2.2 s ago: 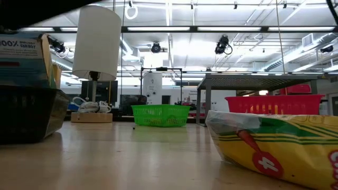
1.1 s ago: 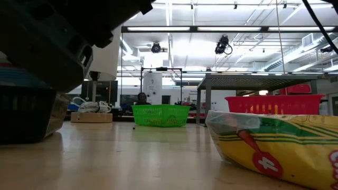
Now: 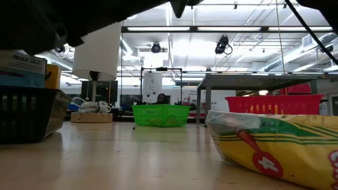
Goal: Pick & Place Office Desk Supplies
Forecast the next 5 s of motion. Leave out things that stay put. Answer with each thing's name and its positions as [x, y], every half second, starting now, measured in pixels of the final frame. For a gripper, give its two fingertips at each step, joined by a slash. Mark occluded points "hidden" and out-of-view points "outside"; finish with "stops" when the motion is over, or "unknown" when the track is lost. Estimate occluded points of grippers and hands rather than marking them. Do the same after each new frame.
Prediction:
robot's right gripper: outside outside outside [3, 95]/[3, 95] [9, 83]/[9, 83] outside outside stops

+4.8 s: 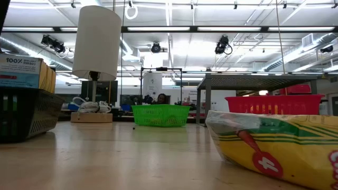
yellow Crayola crayon pack: [285, 148] [285, 148] [285, 148] [285, 148] [285, 148] [270, 143] [256, 141] [163, 81] [148, 63] [159, 59] [163, 67]
robot's left gripper: outside outside outside [69, 22]/[43, 9] [78, 13]/[54, 2] [82, 11]/[62, 2] [83, 7]/outside [83, 5]/outside outside outside outside
robot's right gripper: outside outside outside outside/[273, 79] outside/[281, 111] [279, 126]/[245, 136] [251, 174]/[238, 167] [153, 108]/[153, 107] [108, 45]/[112, 44] [154, 64]/[156, 61] [161, 72]/[162, 70]

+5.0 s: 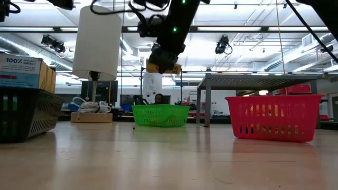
yellow Crayola crayon pack: [163, 67] [154, 82] [141, 71] [90, 2] [33, 3] [24, 33] [14, 64] hidden hidden hidden hidden
robot's right gripper: [161, 72]/[162, 70] [151, 86]/[151, 85] [137, 78]/[137, 78] outside outside outside outside outside [85, 28]/[89, 37] [264, 77]/[248, 80] [274, 91]/[262, 92]

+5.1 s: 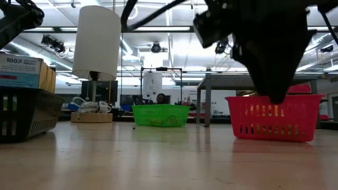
red plastic basket: [274, 118] [276, 118] [280, 101] [253, 54] [232, 41] [225, 58] [226, 61] [226, 65] [220, 65] [222, 65] [223, 68]
robot's right gripper: [277, 102]/[266, 101] [275, 125]/[273, 123] [285, 109]/[285, 109] [256, 60]/[256, 60] [233, 42]/[233, 42] [229, 58]/[229, 58] [231, 65]/[231, 65] [232, 67]/[232, 67] [222, 66]/[222, 66] [226, 66]/[226, 66] [227, 66]/[226, 67]

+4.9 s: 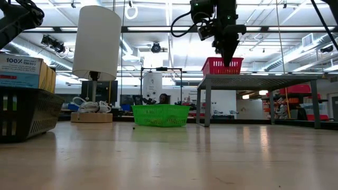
green plastic basket: [161, 115] [161, 115] [161, 115] [161, 115] [161, 115] [161, 115] [165, 113] [171, 110] [175, 102] [180, 72] [185, 67]
robot's right gripper: [227, 66]/[226, 67] [227, 66]/[225, 66] [226, 62]/[222, 61] [206, 43]/[203, 44] [192, 82]/[185, 81] [178, 103]/[170, 101] [175, 115]/[168, 112] [173, 118]/[172, 118] [184, 106]/[184, 106] [181, 67]/[181, 67] [184, 67]/[184, 67]

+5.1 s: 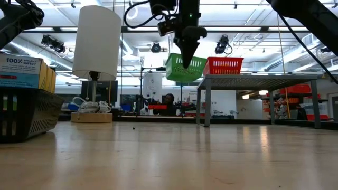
green plastic basket: [185, 68] [188, 70] [190, 72] [188, 81] [183, 97] [178, 112] [168, 115] stops
robot's left gripper: outside outside outside outside outside outside [36, 11]/outside [80, 43]/[67, 34] [114, 73]/[110, 71] [142, 94]/[140, 95] [146, 98]/[142, 98]
robot's right gripper: [185, 68]/[185, 68] [187, 70]/[187, 70] [189, 72]/[189, 72] [186, 69]/[186, 69] [180, 64]/[180, 64] [180, 113]/[179, 113] [156, 98]/[155, 94] [146, 25]/[146, 25] outside outside outside

